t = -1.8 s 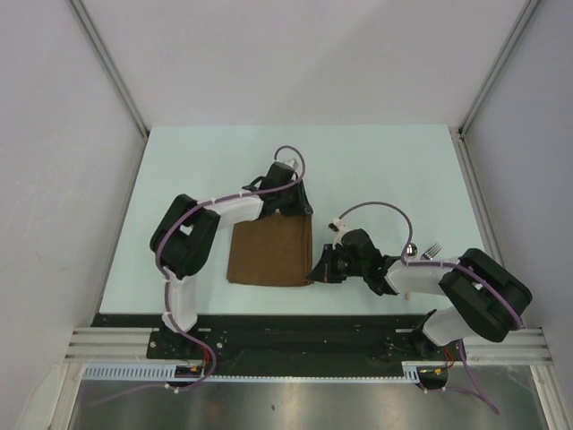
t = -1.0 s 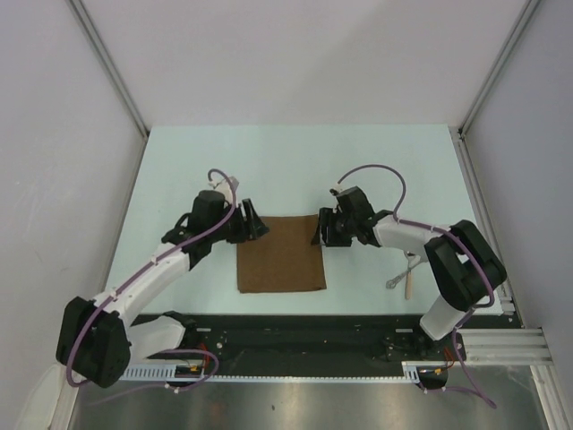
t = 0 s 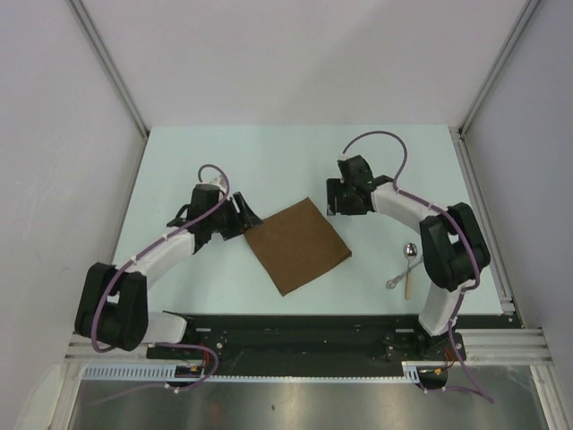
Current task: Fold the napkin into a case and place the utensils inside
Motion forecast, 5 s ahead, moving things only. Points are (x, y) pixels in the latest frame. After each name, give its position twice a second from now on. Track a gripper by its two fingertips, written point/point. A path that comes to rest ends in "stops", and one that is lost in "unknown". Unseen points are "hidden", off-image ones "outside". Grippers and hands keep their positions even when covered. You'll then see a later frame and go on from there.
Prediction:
brown cloth napkin: (297, 246) (297, 246) (297, 246) (297, 246) (297, 246) (299, 246) (305, 244) stops
robot's left gripper: (246, 230)/(261, 222) (248, 235)/(262, 228) (237, 230)/(254, 222) (194, 225)/(211, 210) (191, 234)/(208, 218) (207, 238)/(225, 223) (250, 231)/(264, 222) (260, 223)/(262, 222) (270, 217)/(271, 217) (279, 217)/(280, 216) (282, 216)/(283, 215)
robot's right gripper: (330, 213)/(348, 213) (348, 249)/(354, 250) (350, 250)/(360, 249) (274, 249)/(292, 238) (261, 272)/(274, 261) (270, 265)/(270, 265) (287, 248)/(287, 248) (297, 245)/(297, 245) (303, 247)/(303, 247) (306, 245)/(315, 247) (314, 254)/(329, 253)

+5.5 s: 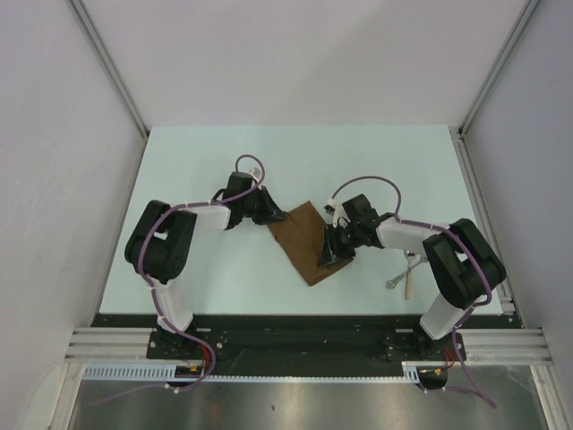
robot's left gripper: (285, 217)/(286, 217) (287, 215)/(288, 215) (291, 218)/(292, 217) (292, 216)/(293, 216) (292, 216)/(294, 215) (289, 212)/(295, 208) (287, 223)/(289, 221) (287, 226)/(289, 225) stops
robot's right gripper: (319, 264)/(323, 264) (325, 265)/(325, 265) (331, 265)/(331, 265) (303, 237)/(314, 235) (286, 243)/(286, 243) (286, 242)/(286, 242) (285, 237)/(285, 237) (295, 260)/(295, 260) (302, 267)/(302, 267) (311, 276)/(311, 276) (320, 280)/(320, 280)

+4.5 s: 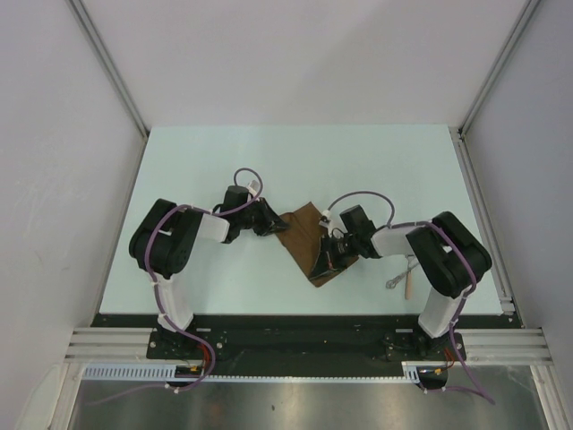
brown cloth napkin: (316, 245) (316, 245) (315, 245) (314, 245) (314, 245) (311, 250) (311, 250) (310, 250) (310, 250) (309, 251) (307, 255)
robot's left gripper: (287, 227)/(288, 226) (287, 227)/(288, 226) (291, 217)/(294, 216) (295, 221)/(297, 220) (296, 218)/(307, 215) (319, 233)/(335, 240) (340, 253)/(351, 260) (338, 265)/(354, 271) (336, 271)/(350, 275) (343, 271)/(345, 271) (328, 283)/(328, 283)
robot's right gripper: (311, 276)/(311, 276) (320, 280)/(320, 280) (326, 271)/(326, 271) (355, 231)/(360, 234) (356, 253)/(360, 255) (354, 263)/(359, 265) (375, 256)/(386, 265) (377, 249)/(391, 259) (376, 247)/(391, 257) (374, 247)/(388, 258) (352, 234)/(368, 244)

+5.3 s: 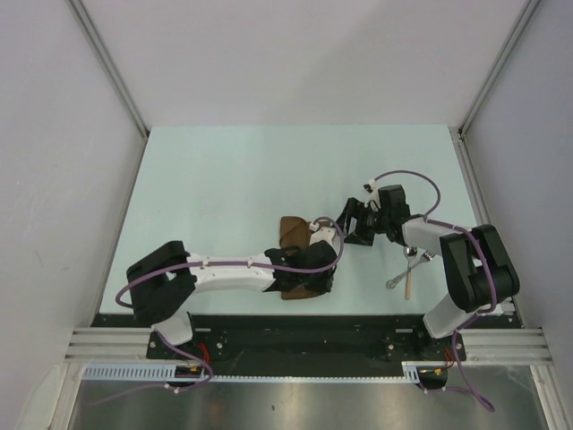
brown cloth napkin: (306, 257) (307, 262) (305, 262) (296, 263) (291, 264) (285, 262) (282, 261) (283, 261) (297, 262) (301, 263) (303, 263)
robot's left gripper: (330, 284)/(330, 284) (328, 283)/(328, 283) (327, 288)/(327, 288) (310, 291)/(310, 291) (281, 293)/(281, 293) (262, 290)/(281, 287) (256, 264)/(284, 262) (272, 265)/(288, 263) (293, 269)/(301, 266) (288, 270)/(300, 265) (246, 243)/(257, 237)
robot's right gripper: (329, 232)/(344, 239) (322, 234)/(333, 240) (322, 231)/(322, 231) (298, 231)/(298, 231) (291, 237)/(291, 237) (286, 234)/(286, 234) (285, 233)/(285, 233) (285, 233)/(285, 233) (289, 237)/(290, 237) (297, 236)/(297, 236) (294, 235)/(294, 235)

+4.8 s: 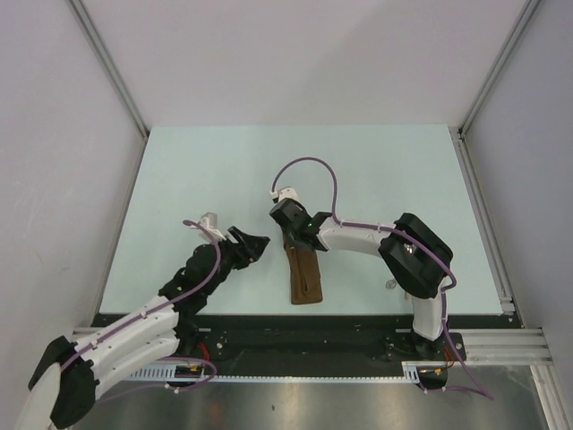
brown cloth napkin: (303, 263) (303, 263) (303, 263) (303, 263) (308, 262) (310, 262) stops
robot's left gripper: (254, 244)/(267, 238) (257, 237)/(263, 234) (270, 236)/(276, 233) (277, 248)/(279, 247) (290, 247)/(293, 246) (286, 234)/(288, 233) (293, 232)/(293, 232) (290, 228)/(296, 227) (286, 233)/(297, 231) (293, 229)/(303, 226) (301, 224)/(301, 224)

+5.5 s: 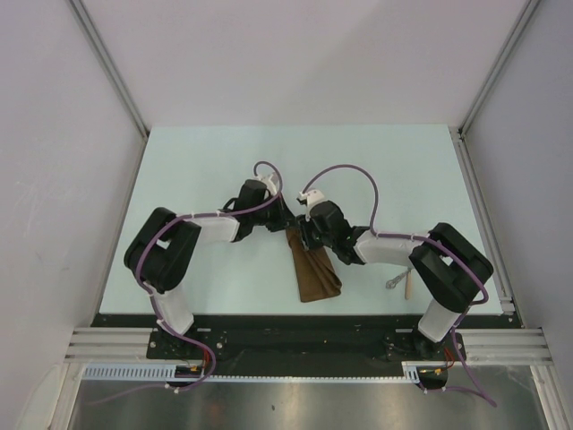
robot's left gripper: (300, 224)/(300, 224) (303, 221)/(303, 221) (304, 221)/(304, 221) (303, 220)/(303, 220) (283, 217)/(285, 217) (289, 232)/(296, 233) (288, 232)/(296, 233) (292, 227)/(292, 227) stops
robot's right gripper: (299, 237)/(307, 233) (295, 231)/(305, 225) (299, 228)/(305, 224) (301, 226)/(301, 226) (302, 229)/(302, 229) (304, 227)/(304, 227) (303, 227)/(303, 227) (302, 231)/(302, 231) (298, 237)/(298, 237) (293, 235)/(293, 235) (290, 235)/(290, 235)

